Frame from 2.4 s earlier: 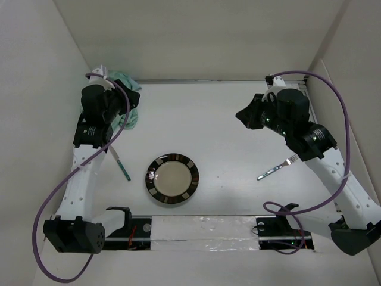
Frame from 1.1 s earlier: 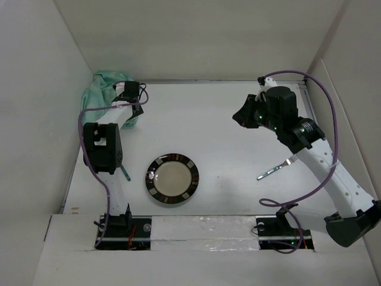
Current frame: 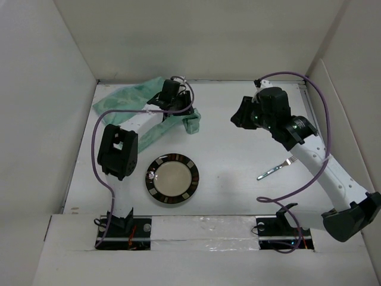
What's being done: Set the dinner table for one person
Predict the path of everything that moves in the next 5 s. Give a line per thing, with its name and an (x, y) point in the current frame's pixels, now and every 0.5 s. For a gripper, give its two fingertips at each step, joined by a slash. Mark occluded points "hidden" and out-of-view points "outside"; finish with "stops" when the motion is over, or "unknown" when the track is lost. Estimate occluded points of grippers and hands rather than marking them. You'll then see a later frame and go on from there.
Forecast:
green cloth placemat: (146, 113) (148, 113) (148, 113) (148, 113) (148, 113) (148, 111) (149, 108) (158, 102) (174, 104) (182, 130) (182, 130)
robot's left gripper: (186, 111)/(193, 111) (153, 126)/(158, 123) (123, 161)/(129, 150) (130, 161)/(133, 154) (131, 155)/(132, 154) (126, 145)/(127, 144) (121, 135)/(123, 134) (118, 98)/(119, 97) (109, 116)/(110, 115) (116, 133)/(117, 131) (120, 133)/(121, 132)
robot's right gripper: (232, 118)/(236, 118) (228, 124)/(228, 124) (223, 128)/(223, 128) (223, 130)/(223, 130) (216, 128)/(222, 129) (199, 133)/(208, 135) (188, 122)/(198, 123) (203, 96)/(203, 96) (219, 120)/(226, 119) (226, 156)/(238, 158) (232, 166)/(241, 172)

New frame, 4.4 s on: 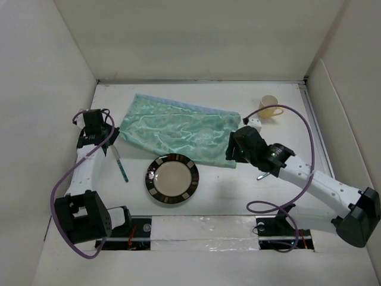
green cloth placemat: (182, 130) (182, 130) (182, 130) (182, 127) (184, 117) (188, 104) (191, 89) (193, 112) (195, 121) (197, 125) (197, 128)
robot's left gripper: (116, 133)/(117, 132) (120, 133)/(120, 132) (120, 133)/(121, 132) (120, 133)/(121, 131) (103, 67)/(103, 66) (106, 61)/(107, 60) (112, 53)/(112, 52) (135, 132)/(135, 131) (137, 144)/(138, 143) (136, 158)/(137, 157) (134, 162)/(136, 158)
robot's right gripper: (227, 152)/(240, 153) (232, 164)/(241, 170) (231, 163)/(236, 168) (238, 159)/(238, 159) (271, 74)/(271, 74) (283, 48)/(283, 48) (267, 40)/(267, 40) (252, 121)/(252, 121) (253, 144)/(253, 144) (257, 155)/(257, 155) (257, 156)/(258, 157)

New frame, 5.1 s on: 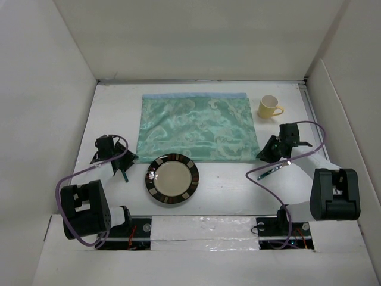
dark-rimmed plate: (172, 178) (172, 178) (172, 178) (171, 178) (178, 174) (193, 111) (194, 123) (194, 126) stops
robot's left gripper: (133, 162)/(137, 157) (133, 123)/(134, 122) (167, 99)/(170, 98) (165, 117)/(171, 117) (154, 115)/(163, 114) (153, 105)/(164, 103) (155, 107)/(166, 106) (157, 107)/(168, 106) (162, 107)/(164, 107) (159, 111)/(165, 110) (159, 111)/(165, 110)
robot's right gripper: (257, 156)/(260, 159) (246, 139)/(246, 139) (195, 171)/(203, 172) (189, 179)/(193, 180) (195, 173)/(195, 173) (210, 113)/(210, 113) (210, 126)/(210, 127) (214, 135)/(221, 140) (269, 93)/(269, 93) (278, 98)/(284, 102) (277, 107)/(279, 108)

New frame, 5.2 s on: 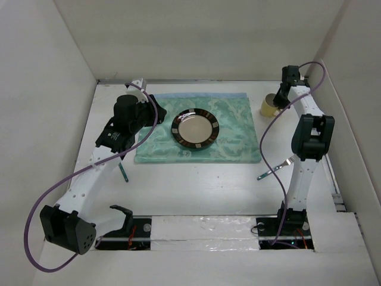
yellow mug: (271, 105) (261, 90) (242, 95) (240, 99) stops
robot's left gripper: (160, 111)/(166, 111) (161, 112)/(167, 112) (160, 113)/(166, 112) (158, 114)/(164, 114) (154, 113)/(161, 112) (204, 123)/(209, 125) (200, 137)/(206, 139) (239, 158)/(247, 165) (274, 161)/(284, 170) (270, 166)/(277, 172) (271, 171)/(273, 172)
robot's right gripper: (279, 107)/(280, 107) (265, 86)/(265, 87) (250, 98)/(250, 98) (247, 101)/(248, 101) (243, 81)/(253, 85) (263, 85)/(263, 85) (268, 107)/(268, 107) (282, 85)/(285, 87) (282, 74)/(285, 76) (277, 83)/(281, 85) (280, 83)/(283, 85)

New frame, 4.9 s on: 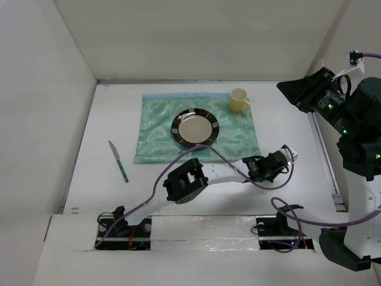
green-handled fork: (278, 167) hidden (167, 105) (163, 131) stops
green-handled knife: (118, 161) (118, 161) (118, 161) (118, 161) (118, 161) (118, 161) (118, 161) (118, 161) (118, 161) hidden (142, 168)
robot's left gripper: (271, 171)/(274, 173) (263, 153)/(265, 155) (162, 118)/(165, 118) (160, 138)/(163, 138) (162, 135)/(164, 135) (156, 133)/(166, 132) (138, 99)/(140, 98) (101, 116)/(110, 110) (114, 124)/(126, 121) (116, 128)/(127, 127) (120, 130)/(131, 129)
robot's right gripper: (279, 83)/(282, 84) (289, 80)/(291, 81) (263, 103)/(265, 104) (253, 111)/(255, 112) (251, 113)/(254, 114) (244, 115)/(244, 115) (177, 139)/(177, 139) (120, 162)/(131, 156) (119, 176)/(128, 169) (130, 175)/(132, 174) (157, 186)/(157, 186)

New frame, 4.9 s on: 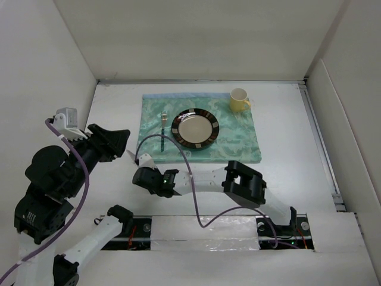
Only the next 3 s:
green-handled knife: (141, 166) (151, 158) (182, 128) (225, 130) (228, 131) stops
robot's left gripper: (119, 130)/(130, 129) (119, 121)/(130, 118) (140, 107)/(150, 103) (162, 118)/(171, 116) (165, 116)/(174, 114) (165, 119)/(175, 116) (160, 106)/(173, 104)
robot's right gripper: (153, 183)/(154, 183) (156, 179)/(157, 178) (202, 135)/(203, 135) (232, 140)/(232, 140) (230, 142)/(231, 142) (227, 145)/(232, 145) (223, 115)/(243, 116)

